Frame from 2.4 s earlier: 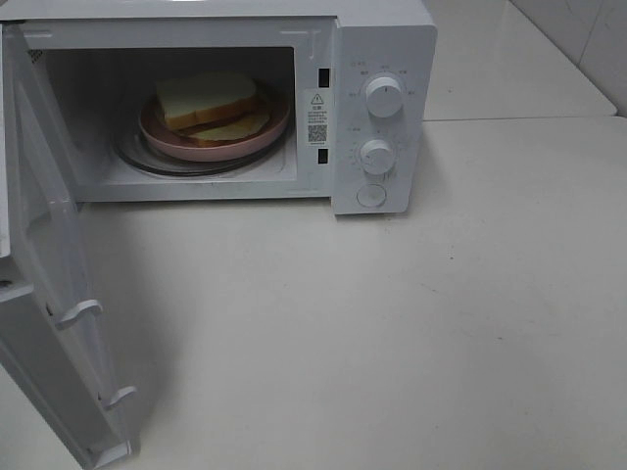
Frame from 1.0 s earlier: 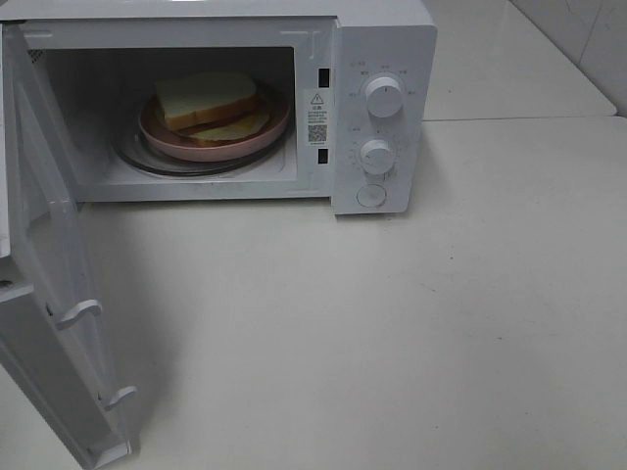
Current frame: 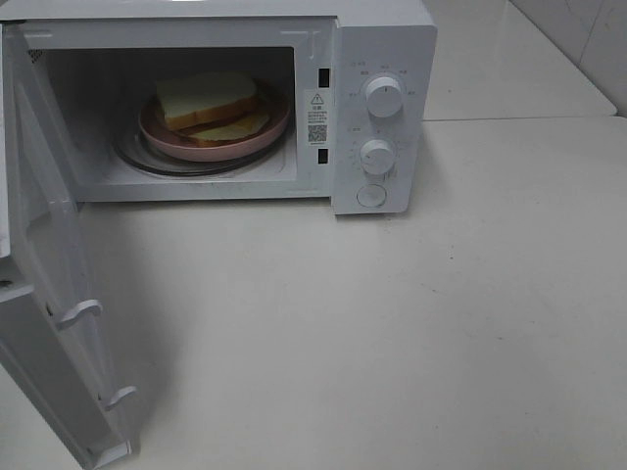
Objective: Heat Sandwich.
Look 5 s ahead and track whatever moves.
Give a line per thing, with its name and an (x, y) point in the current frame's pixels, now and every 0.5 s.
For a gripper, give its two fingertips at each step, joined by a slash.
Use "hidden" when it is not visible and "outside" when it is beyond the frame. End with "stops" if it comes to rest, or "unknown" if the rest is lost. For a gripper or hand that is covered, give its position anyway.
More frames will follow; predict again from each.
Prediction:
white microwave door: (54, 255) (54, 255) (54, 255) (56, 254) (66, 249) (86, 235) (126, 188) (166, 142) (174, 130) (173, 126) (172, 124)
left gripper: outside outside outside outside outside (25, 191)/(17, 173) (62, 167)/(42, 136) (98, 143)/(67, 99) (143, 140)/(114, 101) (190, 142)/(167, 113) (221, 143)/(205, 119)

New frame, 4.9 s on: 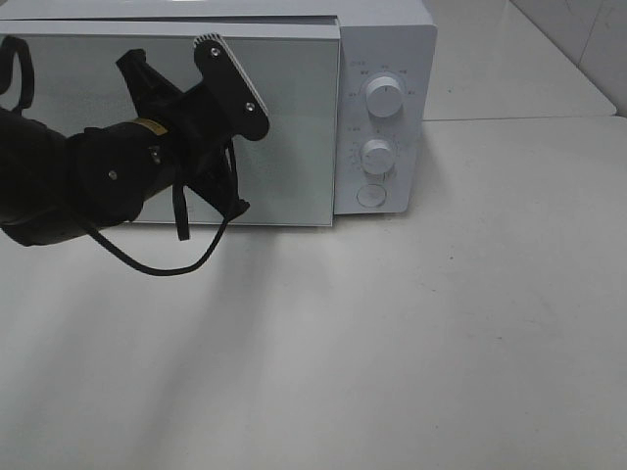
left gripper: (219, 143)/(201, 119) (227, 143)/(219, 119) (231, 147)/(227, 125) (234, 136)/(220, 112) (251, 136)/(233, 101) (274, 136)/(260, 89) (226, 110)/(219, 85) (138, 226)/(129, 165) (25, 269)/(20, 188) outside outside

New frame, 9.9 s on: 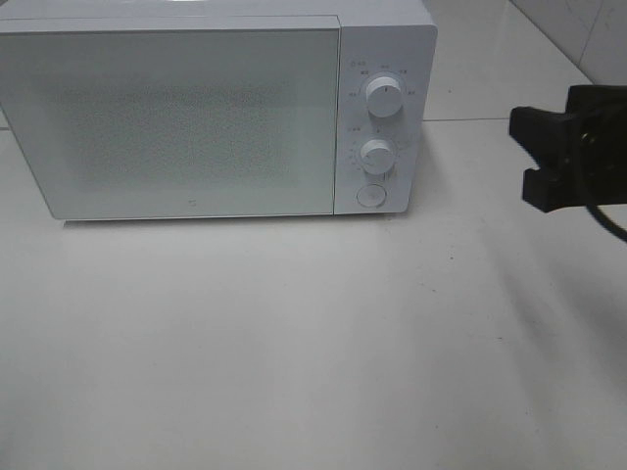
right gripper: (514, 119)/(573, 96) (436, 169)/(489, 150) (399, 171)/(454, 159) (362, 172)/(419, 168) (346, 168)/(406, 165) (345, 166)/(404, 162) (350, 160)/(401, 157) (359, 159)/(395, 157) (361, 152)/(393, 163) (368, 143)/(387, 171) (375, 140)/(379, 174)

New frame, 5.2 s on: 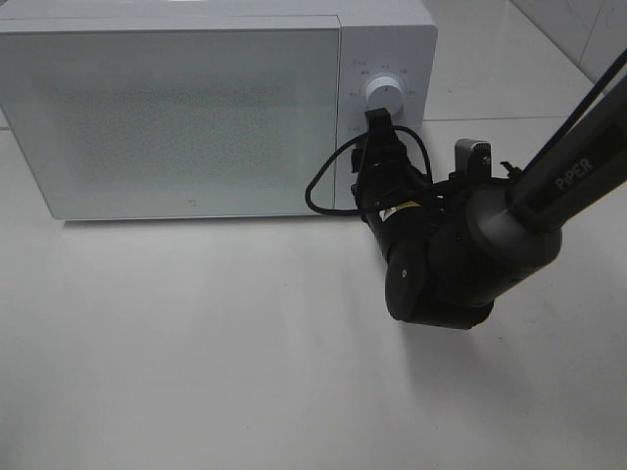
right gripper: (378, 139)/(376, 174) (378, 139)/(376, 174) (378, 139)/(376, 174) (379, 139)/(375, 174) (376, 143)/(389, 181) (372, 147)/(404, 188) (387, 164)/(425, 186) (401, 180)/(447, 184) (434, 198)/(482, 186) (541, 220)/(572, 206) (605, 233)/(625, 217)

